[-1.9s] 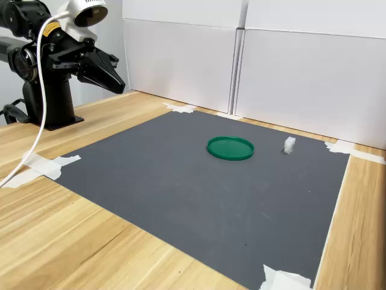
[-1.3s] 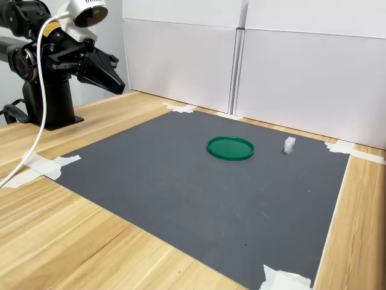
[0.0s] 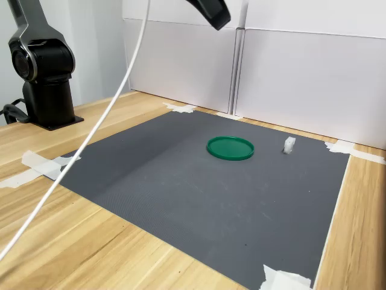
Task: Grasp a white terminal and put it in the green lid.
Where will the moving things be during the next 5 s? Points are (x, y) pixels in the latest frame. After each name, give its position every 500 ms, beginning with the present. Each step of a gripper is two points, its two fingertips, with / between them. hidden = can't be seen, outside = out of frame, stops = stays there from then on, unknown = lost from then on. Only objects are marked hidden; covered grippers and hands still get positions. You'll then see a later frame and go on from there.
white terminal: (289, 145) (289, 145) (289, 145) (289, 145) (289, 145) (289, 145) (289, 145) (273, 120) (257, 94) (221, 95) (218, 112)
gripper: (220, 29)/(220, 29) (249, 45)/(249, 45) (267, 48)/(298, 41) (275, 81)/(307, 82) (272, 116)/(302, 125) (281, 129)/(310, 137) (276, 141)/(300, 151) (281, 143)/(290, 147) (283, 92)/(293, 93) (224, 96)/(231, 97) (215, 115)/(221, 116)

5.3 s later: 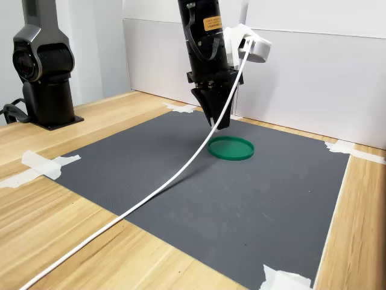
white terminal: (217, 123) (221, 136) (225, 148) (226, 152) (227, 155) (227, 155) (227, 155) (227, 155) (227, 155) (228, 156) (235, 132)
gripper: (216, 124)/(222, 127) (225, 124)/(232, 126) (218, 130)/(235, 136) (224, 119)/(240, 123) (232, 101)/(232, 101) (208, 105)/(209, 105) (207, 116)/(220, 131) (225, 126)/(235, 144) (220, 140)/(227, 161) (223, 148)/(229, 164) (231, 134)/(235, 142)

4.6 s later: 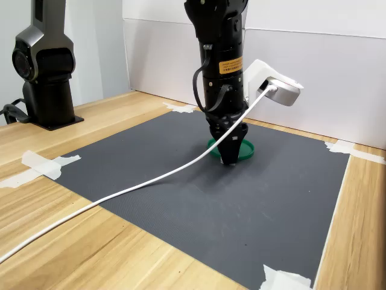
white terminal: (228, 156) (237, 126) (235, 128) (234, 131) (232, 134) (230, 138) (229, 141) stops
gripper: (225, 150)/(229, 162) (231, 123)/(237, 130) (224, 118)/(233, 123) (224, 133)/(233, 138) (225, 132)/(236, 136) (228, 131)/(238, 136) (222, 130)/(237, 137) (241, 95)/(249, 97) outside (179, 9)/(179, 9) (135, 20)/(135, 20)

